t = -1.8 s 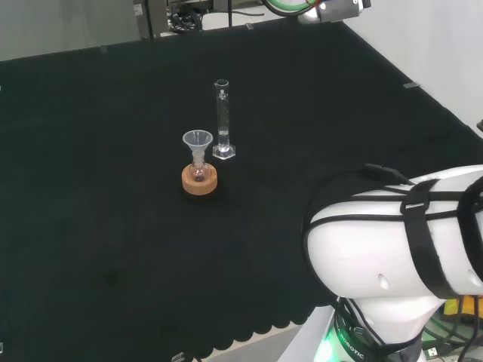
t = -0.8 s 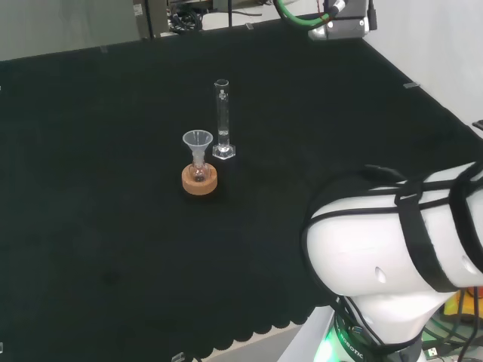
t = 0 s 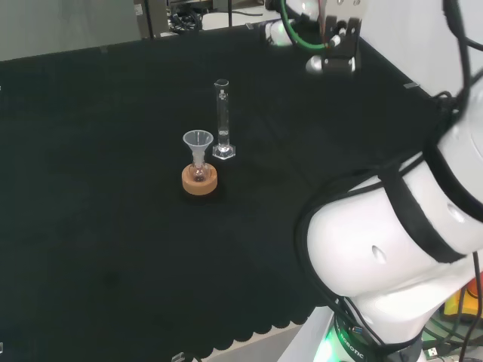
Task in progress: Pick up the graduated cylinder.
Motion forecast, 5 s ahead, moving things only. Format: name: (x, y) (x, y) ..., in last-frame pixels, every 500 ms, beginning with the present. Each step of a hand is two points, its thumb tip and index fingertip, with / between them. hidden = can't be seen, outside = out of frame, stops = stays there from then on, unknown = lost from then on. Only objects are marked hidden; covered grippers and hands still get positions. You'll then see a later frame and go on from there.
robot hand: (291, 18)/(269, 5) (277, 45)/(258, 31) (266, 50)/(249, 39) (258, 24)/(242, 19) (252, 81)/(237, 76) (241, 90)/(229, 87) (235, 92)/(225, 90) (232, 94)/(219, 90) (229, 95)/(216, 90) (229, 98)/(216, 93) (229, 101)/(215, 95)

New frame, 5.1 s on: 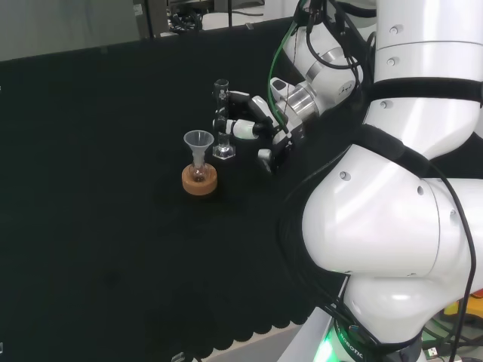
clear glass graduated cylinder: (223, 121) (223, 121) (223, 121) (223, 121) (223, 121) (223, 120) (225, 120) (227, 116) (233, 106) (240, 103) (248, 98)
robot hand: (229, 101)/(215, 95) (229, 103)/(215, 97) (228, 104)/(214, 99) (226, 103)/(214, 99) (223, 103)/(214, 99) (222, 102)/(215, 99) (222, 102)/(216, 99) (224, 98)/(218, 96) (228, 90)/(223, 87) (232, 87)/(227, 84) (238, 82)/(233, 78)

